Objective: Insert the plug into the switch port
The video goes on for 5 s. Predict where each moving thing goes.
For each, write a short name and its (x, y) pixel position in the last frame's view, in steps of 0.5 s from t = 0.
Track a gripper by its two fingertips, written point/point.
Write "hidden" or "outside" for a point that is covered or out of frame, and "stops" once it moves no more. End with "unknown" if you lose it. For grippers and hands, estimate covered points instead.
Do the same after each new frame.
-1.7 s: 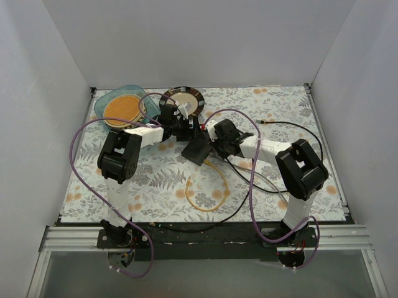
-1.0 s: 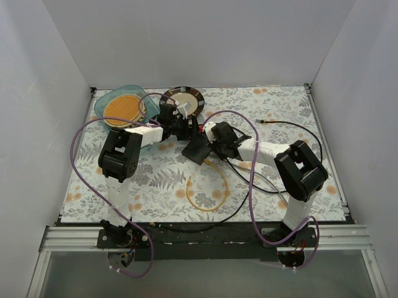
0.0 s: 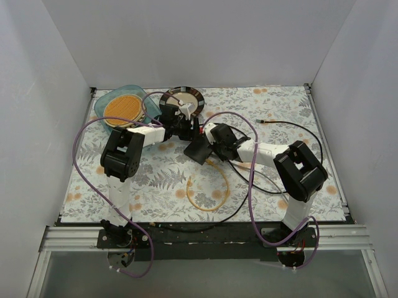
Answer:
black network switch: (200, 149) (202, 151) (204, 152) (204, 152) (197, 151) (198, 152) (202, 155) stops
yellow cable: (209, 189) (209, 191) (210, 193) (208, 194) (176, 189) (183, 190) (208, 195) (219, 198) (218, 198) (217, 199) (213, 201)
grey cable: (257, 174) (259, 177) (261, 178) (261, 178) (253, 190) (253, 189) (259, 182) stops
robot's left gripper: (197, 139)/(206, 140) (201, 141)/(210, 142) (204, 142)/(213, 144) (205, 142)/(213, 145) (207, 142)/(215, 145) (206, 142)/(214, 146) (204, 144)/(212, 147) stops
robot's right gripper: (221, 153)/(221, 153) (224, 156)/(224, 156) (226, 158)/(226, 158) (225, 159)/(225, 159) (218, 164)/(218, 164) (220, 163)/(220, 163) (224, 160)/(224, 160) stops

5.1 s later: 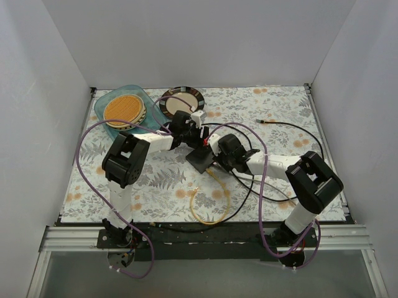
yellow cable: (211, 201) (195, 198) (197, 199) (199, 199) (201, 202) (206, 203) (209, 203) stops
robot's left gripper: (205, 145)/(213, 148) (208, 145)/(216, 148) (207, 146)/(214, 149) (207, 147)/(214, 150) (205, 149)/(213, 153) (193, 148)/(207, 148) (189, 151)/(206, 148) (183, 141)/(201, 138) (168, 129)/(187, 124) (154, 128)/(172, 119) (157, 128)/(174, 119)
robot's right gripper: (222, 163)/(222, 163) (222, 164)/(222, 164) (222, 164)/(222, 164) (221, 164)/(221, 164) (221, 165)/(221, 165) (215, 158)/(215, 158) (213, 156)/(216, 154) (213, 154)/(226, 145) (207, 149)/(221, 138) (189, 123)/(201, 113) (188, 130)/(198, 121)

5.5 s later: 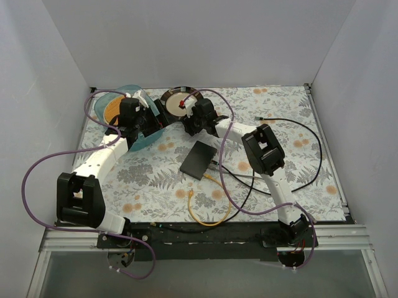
black cable with clear plug: (251, 188) (256, 204) (263, 205) (262, 209) stops
robot's left gripper: (159, 127)/(175, 119) (159, 128)/(175, 119) (168, 127)/(180, 118) (190, 128)/(198, 122) (196, 127)/(201, 123) (197, 126)/(198, 125) (194, 127)/(196, 126) (197, 128)/(199, 128) stops
robot's right gripper: (186, 130)/(193, 124) (194, 130)/(194, 130) (211, 118)/(211, 118) (203, 128)/(203, 128) (200, 131)/(200, 131) (198, 132)/(199, 132) (198, 134)/(212, 119) (205, 133)/(208, 123) (203, 134)/(204, 128) (199, 134)/(199, 130) (197, 134)/(197, 134)

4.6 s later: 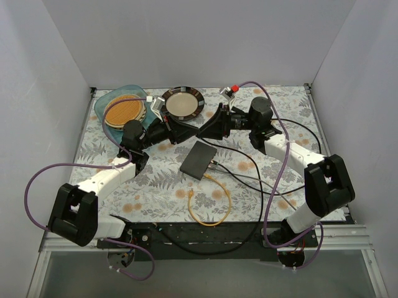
black cable with clear plug: (262, 209) (262, 209) (263, 209) (270, 212) (274, 216) stops
robot's left gripper: (199, 128)/(199, 129) (198, 128)/(199, 129) (190, 124)/(200, 128) (181, 121)/(195, 122) (185, 131)/(200, 127) (184, 146)/(198, 141) (186, 149)/(197, 144) (187, 150)/(198, 146) stops
robot's right gripper: (198, 134)/(198, 130) (197, 134)/(197, 134) (199, 134)/(199, 134) (217, 138)/(217, 138) (229, 153)/(229, 153) (227, 157)/(227, 157) (225, 158)/(225, 158) (221, 154)/(221, 154) (219, 156)/(219, 156) stops

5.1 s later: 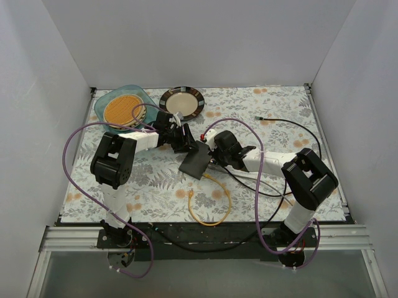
yellow cable: (210, 203) (210, 203) (210, 202) (210, 201) (209, 201) (209, 200) (208, 200) (221, 206) (220, 209) (218, 210) (211, 210)
robot's left gripper: (190, 150)/(198, 147) (191, 150)/(198, 146) (192, 148)/(198, 146) (194, 146)/(200, 144) (196, 145)/(202, 143) (198, 144)/(204, 143) (200, 145)/(206, 145) (199, 153)/(205, 154) (199, 154)/(206, 155) (199, 154)/(206, 155) (201, 151)/(209, 152)

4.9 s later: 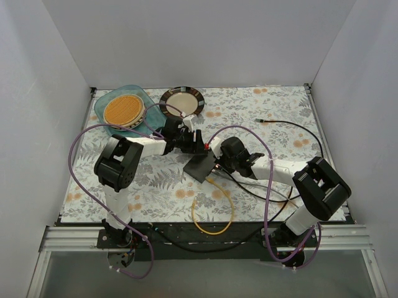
black network switch: (201, 165) (196, 162) (194, 161) (194, 162) (194, 162) (195, 160) (196, 161) (194, 161) (193, 159) (192, 156) (193, 153)
yellow cable: (214, 210) (190, 206) (181, 203) (185, 204) (187, 204) (197, 205) (209, 207) (203, 208) (199, 207) (196, 203) (194, 199)
black cable with teal plug: (288, 165) (281, 175) (278, 184) (278, 184) (278, 184) (280, 182) (283, 178) (283, 177) (282, 176) stops
grey cable: (260, 186) (253, 194) (250, 195) (251, 194) (251, 193) (254, 188) (257, 183) (254, 186) (251, 186) (249, 184) (250, 183)
robot's left gripper: (200, 152)/(209, 153) (202, 148)/(209, 149) (199, 149)/(207, 150) (199, 149)/(206, 150) (198, 149)/(206, 150) (196, 150)/(203, 152) (195, 150)/(204, 152) (195, 150)/(203, 151) (195, 150)/(203, 151) (193, 145)/(201, 147) (197, 142)/(205, 144)
robot's right gripper: (223, 163)/(223, 163) (217, 166)/(217, 166) (218, 165)/(218, 165) (218, 164)/(218, 164) (218, 164)/(218, 164) (218, 162)/(218, 162) (217, 161)/(217, 161) (214, 162)/(214, 162) (214, 162)/(214, 162) (211, 157)/(211, 157) (212, 155)/(212, 155)

